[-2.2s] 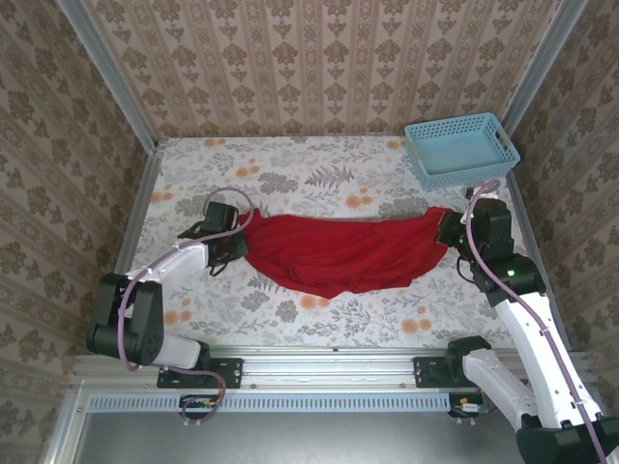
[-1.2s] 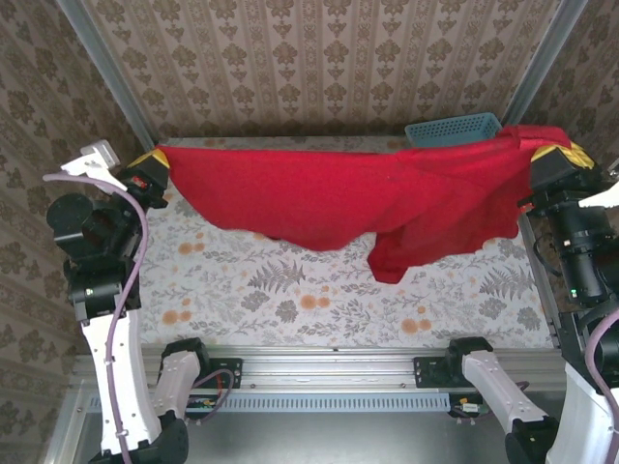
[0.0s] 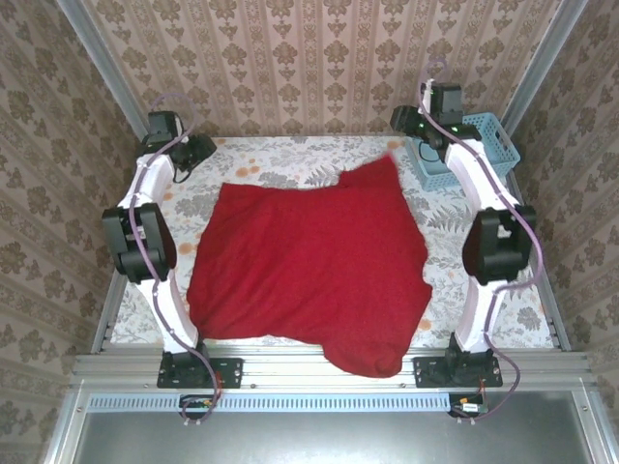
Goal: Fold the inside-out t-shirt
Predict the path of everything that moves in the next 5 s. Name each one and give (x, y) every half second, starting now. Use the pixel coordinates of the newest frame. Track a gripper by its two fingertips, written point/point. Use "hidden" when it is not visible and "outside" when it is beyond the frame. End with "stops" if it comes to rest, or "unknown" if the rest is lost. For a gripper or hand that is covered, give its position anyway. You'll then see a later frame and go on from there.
red t-shirt: (314, 266) (314, 263) (314, 263) (311, 256) (311, 246) (310, 236) (311, 233) (314, 231) (317, 226) stops
robot's left gripper: (200, 157)/(212, 148) (208, 180)/(224, 171) (229, 215)/(244, 207) (219, 203)/(233, 193) (220, 186)/(232, 175) (195, 199)/(215, 183) (183, 276)/(205, 258) (207, 268)/(222, 256) (209, 283)/(228, 273) (212, 304)/(222, 299) (217, 295)/(217, 295)
robot's right gripper: (397, 116)/(413, 121) (393, 151)/(410, 156) (371, 215)/(391, 220) (367, 187)/(389, 193) (369, 161)/(386, 167) (378, 154)/(399, 159) (378, 259)/(398, 263) (388, 240)/(405, 248) (403, 223)/(419, 233) (402, 251)/(420, 259) (401, 285)/(417, 292)

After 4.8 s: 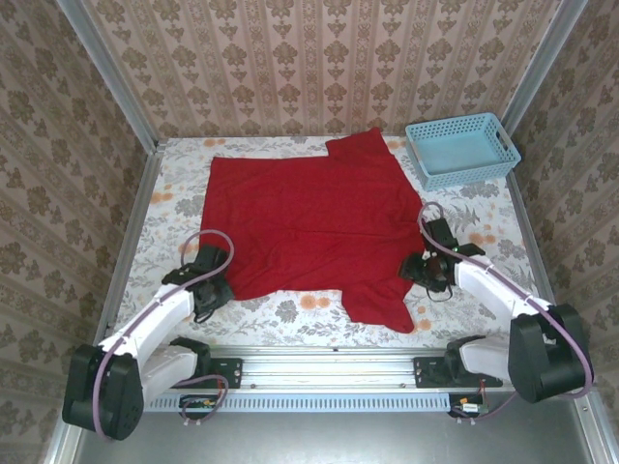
red t-shirt: (317, 226) (317, 226) (317, 226) (317, 226) (320, 216) (322, 203) (320, 202) (320, 202) (320, 202) (325, 209) (328, 224)
robot's left gripper: (216, 299)/(217, 299) (218, 287)/(218, 287) (218, 286)/(218, 285) (218, 284)/(218, 284) (205, 253)/(205, 253) (206, 224)/(206, 224) (212, 228)/(212, 228) (212, 228)/(212, 228) (211, 227)/(211, 227) (202, 235)/(202, 235) (212, 287)/(213, 287)
robot's right gripper: (404, 273)/(420, 280) (406, 283)/(417, 287) (412, 276)/(420, 280) (410, 281)/(413, 282) (440, 223)/(441, 223) (405, 186)/(411, 188) (410, 216)/(424, 220) (406, 224)/(419, 231) (420, 228)/(421, 228) (455, 238)/(455, 239) (461, 273)/(461, 273)

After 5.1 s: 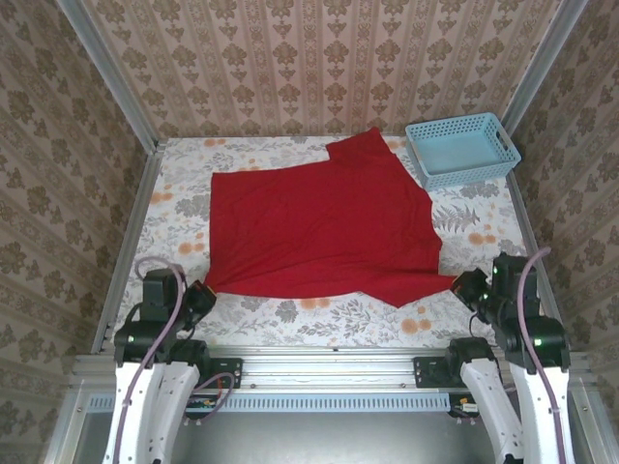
robot's left gripper: (210, 294)/(210, 294) (215, 306)/(215, 305) (210, 309)/(219, 301) (212, 316)/(218, 312) (214, 313)/(219, 310) (220, 311)/(225, 307) (226, 295)/(226, 295) (230, 324)/(230, 324) (235, 328)/(236, 327) (213, 323)/(214, 323) (222, 302)/(222, 302)
robot's right gripper: (460, 279)/(461, 279) (456, 293)/(456, 294) (456, 281)/(456, 282) (456, 272)/(457, 272) (458, 265)/(458, 266) (460, 261)/(461, 262) (469, 256)/(470, 256) (472, 264)/(472, 264) (476, 266)/(477, 267) (482, 265)/(483, 266) (469, 246)/(469, 247)

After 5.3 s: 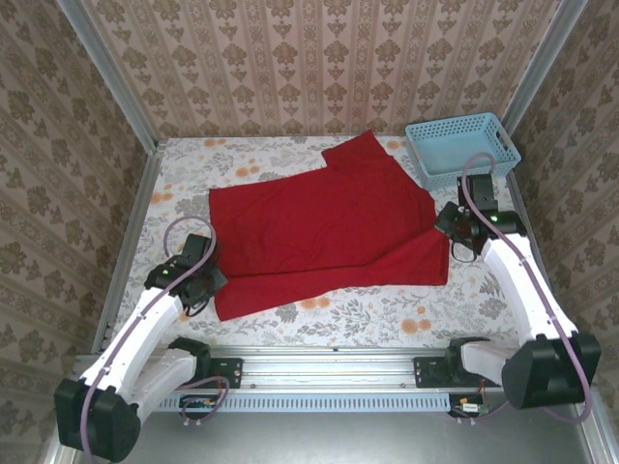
robot's left gripper: (211, 284)/(211, 284) (211, 270)/(211, 270) (205, 265)/(215, 259) (233, 276)/(246, 270) (227, 279)/(239, 270) (211, 281)/(224, 271) (249, 270)/(264, 264) (246, 280)/(261, 273) (246, 280)/(261, 274) (244, 282)/(259, 275) (232, 283)/(247, 274)
robot's right gripper: (448, 224)/(448, 225) (425, 191)/(425, 192) (404, 172)/(414, 176) (407, 233)/(423, 238) (427, 244)/(439, 252) (436, 240)/(449, 249) (397, 232)/(413, 240) (377, 238)/(388, 243) (370, 220)/(371, 220) (345, 202)/(356, 204) (396, 222)/(411, 228)

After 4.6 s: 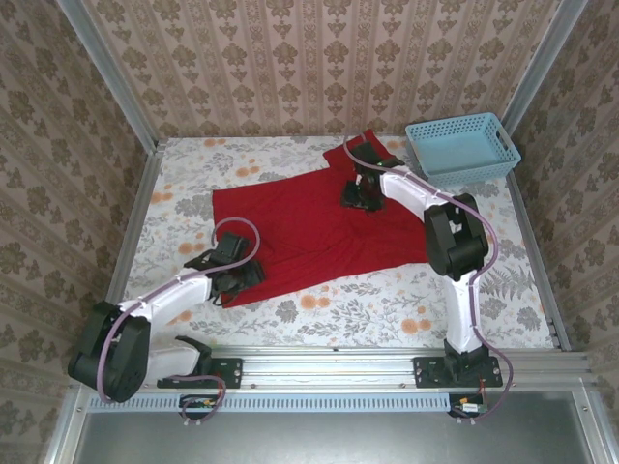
red t-shirt: (331, 221) (331, 221) (332, 226) (334, 233) (331, 238) (326, 243) (320, 247) stops
robot's left gripper: (242, 281)/(258, 274) (232, 283)/(246, 275) (222, 286)/(234, 276) (214, 280)/(227, 269) (250, 271)/(266, 263) (234, 277)/(248, 268) (222, 288)/(239, 278) (195, 215)/(213, 201) (201, 206)/(214, 197) (208, 200)/(214, 195) (212, 199)/(213, 199)
robot's right gripper: (347, 204)/(361, 207) (408, 232)/(423, 239) (425, 246)/(438, 259) (426, 266)/(441, 281) (409, 250)/(430, 264) (391, 269)/(413, 283) (400, 280)/(425, 294) (376, 184)/(406, 192) (363, 161)/(390, 165) (365, 158)/(390, 161) (373, 162)/(390, 165)

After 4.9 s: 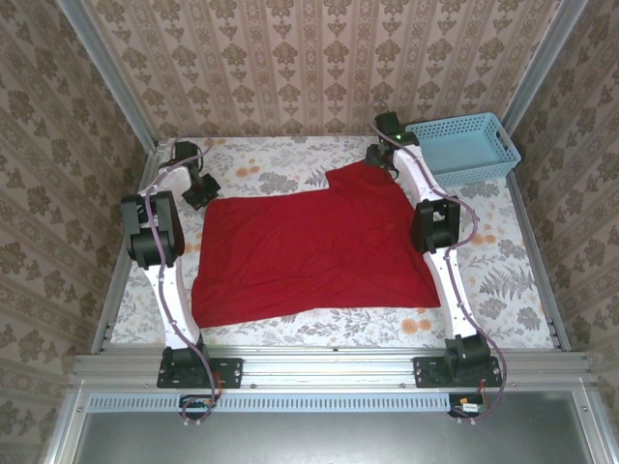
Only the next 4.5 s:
red t-shirt: (318, 248) (318, 248) (318, 249) (318, 250) (318, 251) (319, 263) (319, 271) stops
robot's left gripper: (212, 200)/(213, 198) (212, 199)/(212, 199) (211, 200)/(212, 200) (208, 195)/(209, 195) (202, 205)/(203, 205) (197, 226)/(197, 225) (194, 257)/(195, 257) (190, 274)/(193, 271) (205, 243)/(213, 237) (219, 257)/(226, 250)
robot's right gripper: (372, 161)/(390, 164) (382, 165)/(388, 166) (380, 161)/(381, 161) (387, 149)/(388, 150) (402, 162)/(402, 162) (421, 195)/(422, 195) (433, 234)/(433, 234) (431, 265)/(435, 268) (405, 228)/(422, 235) (385, 239)/(399, 245)

